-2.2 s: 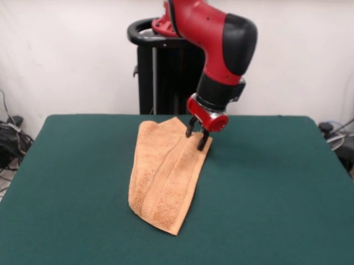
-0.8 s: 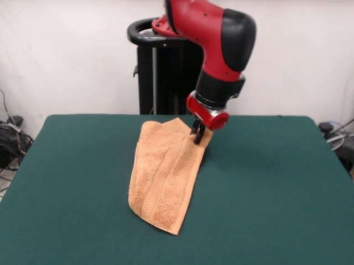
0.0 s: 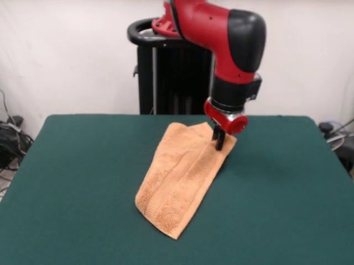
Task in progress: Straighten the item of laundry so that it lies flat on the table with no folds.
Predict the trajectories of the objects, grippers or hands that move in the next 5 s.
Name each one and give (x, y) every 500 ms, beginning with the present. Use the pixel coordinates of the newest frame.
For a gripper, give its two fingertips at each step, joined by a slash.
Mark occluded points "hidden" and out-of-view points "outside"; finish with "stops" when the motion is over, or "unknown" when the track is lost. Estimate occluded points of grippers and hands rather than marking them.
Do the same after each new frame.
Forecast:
orange towel: (183, 175) (202, 175) (214, 175) stops
gripper: (217, 146)/(217, 146) (238, 145)/(238, 145) (245, 141)/(245, 141) (248, 144)/(237, 135) (239, 145)/(228, 136) (233, 146)/(222, 137) (241, 149)/(230, 140) (250, 154)/(238, 145) (255, 155)/(244, 147) (258, 154)/(247, 146) (254, 129)/(254, 129)

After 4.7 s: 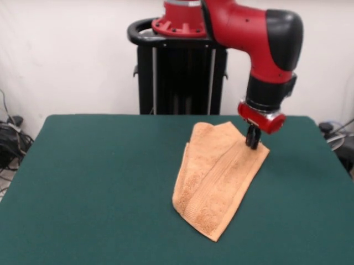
orange towel: (215, 177) (215, 177) (215, 177) (215, 177) (215, 177) (214, 177) (215, 177) (216, 177) (218, 178) (218, 178) (224, 179)
gripper: (252, 145)/(252, 145) (254, 125)/(254, 125) (243, 133)/(243, 133) (242, 135)/(242, 135) (227, 144)/(227, 144) (213, 158)/(213, 158) (220, 161)/(210, 152) (226, 159)/(218, 150) (230, 162)/(222, 153) (231, 162)/(223, 153) (242, 161)/(233, 153)

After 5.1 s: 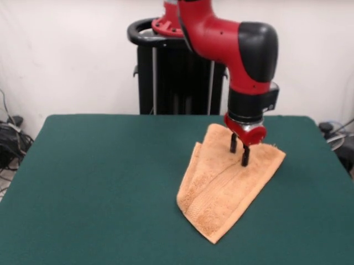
gripper: (244, 162)/(235, 154) (249, 165)/(241, 156) (249, 166)/(243, 157) (249, 157)/(241, 148) (237, 120)/(227, 110) (201, 119)/(190, 109) (164, 119)/(152, 110) (153, 134)/(140, 126) (163, 143)/(151, 136) (174, 140)/(161, 134) (191, 136)/(178, 130)

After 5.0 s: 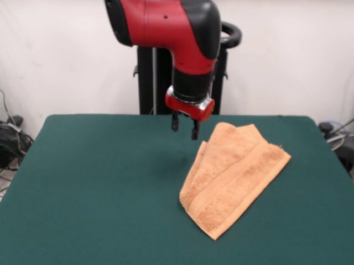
gripper: (192, 136)/(179, 131) (202, 146)/(188, 140) (204, 148)/(191, 142) (202, 149)/(189, 144) (202, 150)/(189, 145) (201, 151)/(188, 146) (198, 152)/(184, 146) (175, 157)/(162, 151) (135, 158)/(121, 150) (118, 163)/(104, 154) (114, 176)/(101, 168)

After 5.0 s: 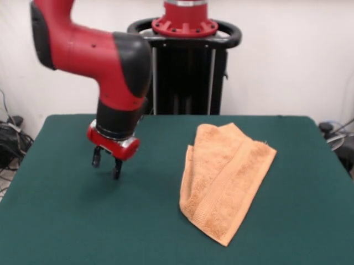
gripper: (115, 176)/(102, 168) (146, 173)/(133, 166) (161, 156)/(147, 149) (162, 149)/(148, 142) (166, 150)/(152, 144) (177, 153)/(162, 147) (178, 151)/(163, 146) (176, 153)/(162, 149) (176, 154)/(162, 150) (176, 150)/(162, 145) (177, 149)/(163, 144)

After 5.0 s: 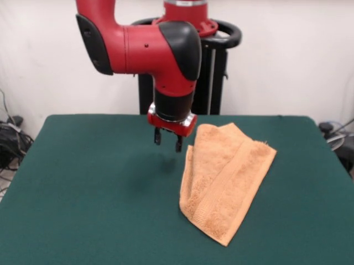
gripper: (177, 149)/(163, 144) (182, 144)/(168, 139) (189, 145)/(175, 141) (189, 145)/(175, 141) (189, 144)/(175, 140) (189, 141)/(176, 136) (191, 141)/(177, 136) (194, 142)/(181, 138) (200, 147)/(186, 143) stops

